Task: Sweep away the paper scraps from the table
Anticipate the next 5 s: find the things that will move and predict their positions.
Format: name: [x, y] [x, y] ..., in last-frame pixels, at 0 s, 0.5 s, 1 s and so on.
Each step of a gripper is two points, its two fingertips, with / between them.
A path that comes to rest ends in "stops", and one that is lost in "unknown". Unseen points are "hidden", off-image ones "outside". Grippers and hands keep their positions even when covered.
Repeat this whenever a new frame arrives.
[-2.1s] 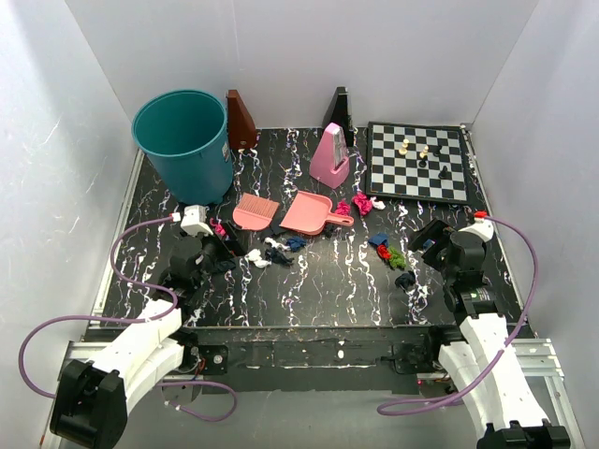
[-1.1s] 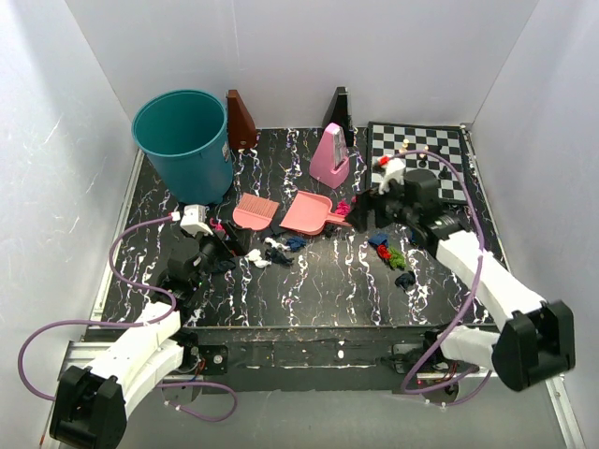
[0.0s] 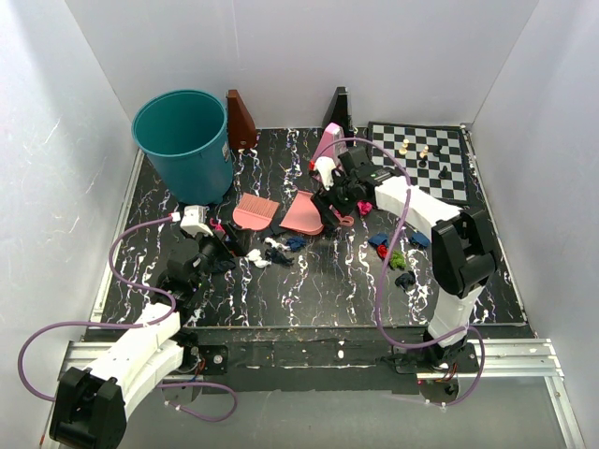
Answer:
salmon hand brush: [253, 215] [253, 215] [253, 215] [253, 215] [253, 215] [253, 215] [253, 215] [253, 215] [255, 215] [280, 207] [301, 216]
robot's left gripper: [223, 231]/[251, 229] [223, 231]/[251, 229] [223, 231]/[251, 229] [221, 231]/[249, 229] [220, 231]/[251, 227] [225, 233]/[254, 235] [233, 236]/[252, 240] [238, 234]/[250, 236] [243, 235]/[249, 236] [268, 233]/[274, 234] [284, 237]/[289, 240]
robot's right gripper: [323, 222]/[337, 205] [328, 227]/[339, 214] [328, 222]/[334, 215] [329, 222]/[333, 218] [332, 218]/[337, 214] [327, 220]/[344, 212] [328, 209]/[347, 202] [326, 213]/[345, 205] [326, 207]/[344, 200] [332, 189]/[353, 190] [323, 199]/[338, 203]

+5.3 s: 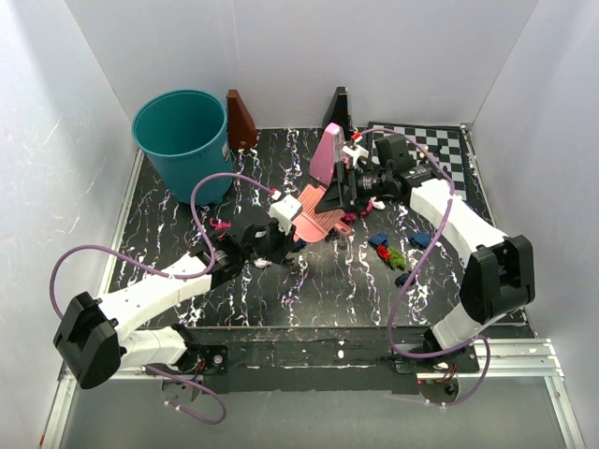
salmon hand brush: [312, 221] [315, 221] [317, 219] [322, 212] [325, 197] [323, 189] [320, 189] [319, 189] [320, 189] [320, 194] [281, 198]
robot's left gripper: [289, 239]/[294, 243] [293, 241]/[297, 245] [292, 237]/[300, 245] [267, 217]/[297, 230] [271, 202]/[283, 196] [286, 200]/[289, 196] [291, 203]/[293, 200] [293, 208]/[294, 205] [292, 209]/[294, 206] [293, 209]/[293, 208] [265, 215]/[267, 214]
robot's right gripper: [314, 209]/[330, 212] [312, 222]/[320, 223] [317, 227]/[317, 227] [329, 217]/[329, 217] [332, 200]/[332, 200] [325, 194]/[325, 194] [322, 193]/[322, 193] [322, 194]/[322, 194] [322, 196]/[322, 196] [323, 197]/[323, 197] [341, 198]/[355, 196]

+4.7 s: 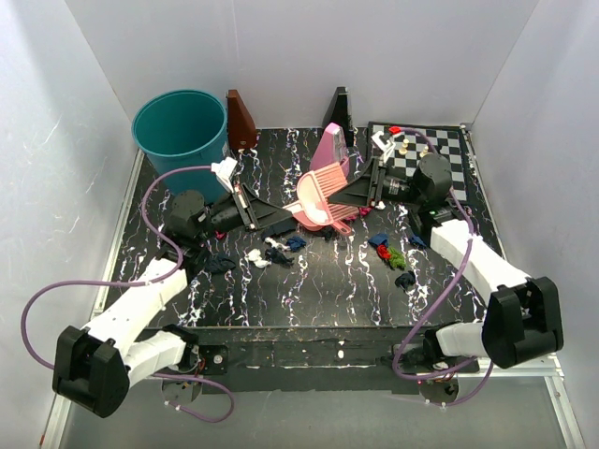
salmon hand brush: [320, 196] [257, 199] [215, 221] [195, 227] [188, 234] [184, 239] [181, 239] [195, 251] [229, 228] [235, 243] [253, 245]
salmon dustpan: [317, 210] [317, 210] [317, 210] [317, 210] [317, 210] [317, 204] [317, 194] stops
magenta paper scrap: [221, 228] hidden hidden [221, 228] [221, 228] [221, 228] [221, 228] [223, 228] [236, 226] [235, 226] [231, 227]
small blue paper scrap: hidden [194, 267] [194, 267] [194, 267] [194, 267] [194, 267] [194, 267] hidden [253, 243] [258, 240] [267, 233]
dark grey paper scrap: [220, 265] [220, 265] [220, 265] [220, 265] [220, 265] [220, 265] [220, 265] [220, 265] [255, 259] [262, 256] [272, 249]
white paper scrap: [257, 258] [257, 258] [257, 258] [257, 258] [257, 258] [257, 258] [257, 258] [257, 258] [272, 262] [277, 261] [286, 258]
dark navy paper scrap: [279, 256] [279, 256] [279, 256] [279, 256] [279, 256] [279, 256] [279, 256] [279, 256] [284, 256] [289, 255] [298, 253]
black paper scrap: [279, 227] [279, 227] [279, 227] [279, 227] [279, 227] [279, 227] [279, 227] [279, 227] [279, 227] [283, 225] [291, 220]
robot's left gripper: [291, 213]/[292, 213] [242, 216]/[244, 215] [209, 236]/[212, 235] [186, 235]/[189, 234] [182, 241]/[185, 240] [181, 241]/[184, 241] [179, 238]/[182, 237] [198, 253]/[201, 252] [227, 220]/[230, 218] [213, 256]/[216, 254] [247, 247]/[250, 246]
robot's right gripper: [328, 195]/[329, 195] [342, 213]/[366, 208] [340, 217]/[364, 210] [331, 227]/[349, 220] [331, 227]/[345, 222] [331, 223]/[338, 220] [331, 212]/[338, 209] stops

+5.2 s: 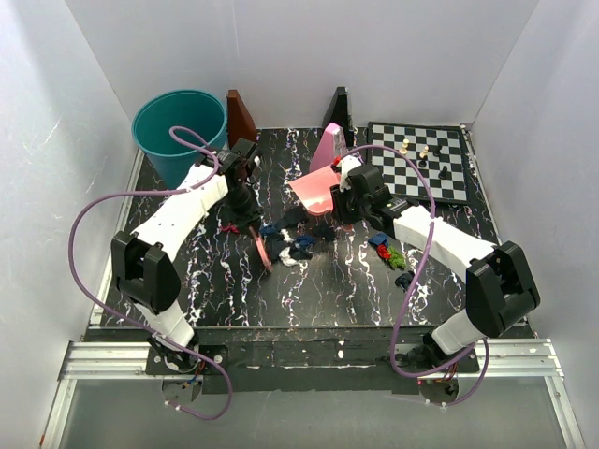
salmon hand brush: [259, 246] [231, 222] [216, 223] [234, 232] [243, 231] [250, 228] [278, 230] [278, 217] [237, 201] [217, 217] [220, 231]
salmon dustpan: [320, 193] [320, 193] [321, 212] [336, 258] [330, 271] [319, 274] [309, 264] [312, 254] [302, 225] [278, 182] [269, 177]
magenta paper scrap: [230, 227] [231, 225] [236, 224] [246, 226] [256, 227] [264, 226] [291, 227] [303, 220] [299, 223] [292, 231] [292, 231]
small blue paper scrap: [270, 231] [268, 233] [268, 233] [268, 233] [270, 233] [272, 234] [290, 236] hidden [290, 209] [269, 170] [261, 166]
dark grey paper scrap: [275, 247] [275, 247] [275, 247] [275, 247] [275, 247] [275, 247] [283, 252] [297, 251] [287, 220] [265, 181] [257, 176]
white paper scrap: [288, 257] [289, 256] [289, 256] [289, 256] [289, 256] [289, 256] [291, 258] hidden [291, 233] [268, 194] [261, 189]
thin white paper scrap: [287, 237] [288, 236] [288, 236] [288, 236] [288, 236] [288, 236] [297, 243] hidden [304, 213] [282, 174] [269, 158]
dark navy paper scrap: [300, 253] [301, 252] [301, 252] [301, 252] [301, 251] [301, 251] [303, 253] [310, 251] [303, 225] [279, 187] [271, 182]
blue paper scrap: [305, 241] [308, 240] [308, 240] [308, 240] [308, 240] [308, 240] [303, 235] hidden [309, 199] [287, 156] [272, 137]
black paper scrap: [293, 218] [295, 216] [295, 216] [295, 216] [295, 216] [295, 216] [301, 215] hidden hidden hidden [317, 211]
robot's left gripper: [255, 237]/[257, 236] [216, 212]/[219, 211] [216, 221]/[218, 221] [244, 230]/[247, 231] [246, 221]/[249, 222] [259, 221]/[261, 223] [283, 225]/[285, 226] [279, 215]/[282, 216] [217, 207]/[220, 207] [211, 231]/[214, 230] [214, 239]/[217, 238]
robot's right gripper: [334, 213]/[341, 210] [335, 212]/[342, 209] [331, 232]/[339, 228] [355, 276]/[362, 272] [352, 296]/[359, 292] [337, 286]/[344, 281] [329, 275]/[335, 270] [332, 267]/[339, 262] [326, 243]/[333, 238] [302, 207]/[310, 202] [284, 186]/[292, 181]

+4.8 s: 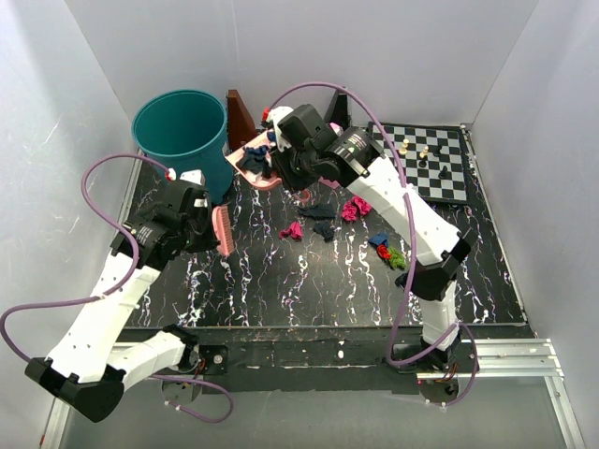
salmon hand brush: [218, 230] [223, 232] [204, 233] [201, 234] [208, 231] [234, 226] [268, 220] [280, 215] [287, 216] [311, 217] [327, 222]
salmon dustpan: [264, 164] [277, 196] [271, 215] [259, 234] stops
small blue paper scrap: [256, 152] [269, 187] [266, 204] [253, 222] [253, 223] hidden hidden [256, 223] stops
dark grey paper scrap: [251, 163] [266, 194] [262, 211] [249, 229] stops
white paper scrap: [255, 176] [269, 207] [266, 222] [251, 239] stops
thin white paper scrap: [269, 158] hidden hidden hidden hidden hidden hidden hidden hidden [267, 224] [267, 224]
dark navy paper scrap: [266, 169] [279, 199] [274, 216] [260, 234] [260, 234] [262, 234] stops
blue paper scrap: [272, 137] hidden hidden hidden hidden hidden hidden hidden [271, 207] stops
robot's left gripper: [212, 239]/[215, 239] [217, 241]/[220, 240] [200, 243]/[203, 242] [196, 242]/[199, 241] [203, 239]/[207, 239] [223, 235]/[226, 234] [258, 224]/[261, 222] [280, 217]/[282, 214] [286, 223]/[287, 221] [268, 221]/[290, 193] [276, 201]/[297, 204]
robot's right gripper: [286, 185]/[294, 179] [298, 213]/[305, 208] [289, 231]/[296, 227] [275, 247]/[282, 243] [271, 253]/[284, 246] [281, 240]/[298, 231] [316, 254]/[333, 237] [299, 243]/[314, 222] [295, 226]/[297, 223] [312, 225]/[313, 224] [333, 218]/[334, 217]

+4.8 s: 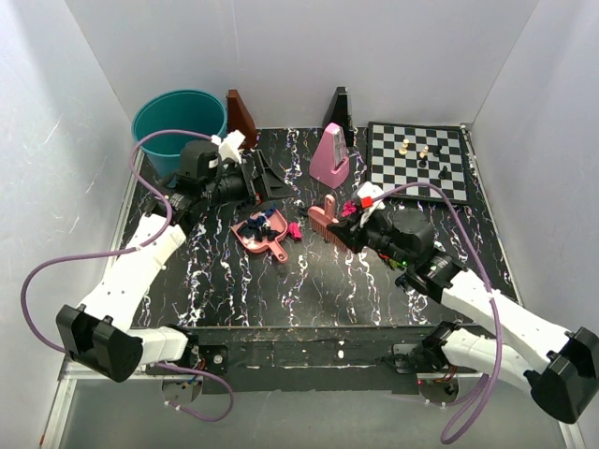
salmon hand brush: [327, 222] [328, 222] [325, 219] [317, 222] [303, 234] [292, 243] [292, 245] [295, 250] [325, 246] [354, 237] [360, 230]
robot's left gripper: [273, 204]/[295, 192] [287, 189]/[300, 210] [305, 190]/[306, 206] [307, 200]/[307, 202] [296, 201]/[296, 203] [291, 227]/[290, 230] [291, 227]/[290, 230] [291, 224]/[288, 238] [245, 189]/[278, 202] [239, 242]/[271, 225] [265, 257]/[290, 238]
robot's right gripper: [328, 223]/[330, 222] [332, 210]/[333, 209] [329, 216]/[329, 215] [323, 209]/[324, 208] [327, 215]/[336, 199] [316, 222]/[321, 210] [310, 234]/[311, 228] [310, 232]/[310, 232] [355, 244]/[356, 244] [369, 233]/[370, 233] [376, 227]/[377, 227]

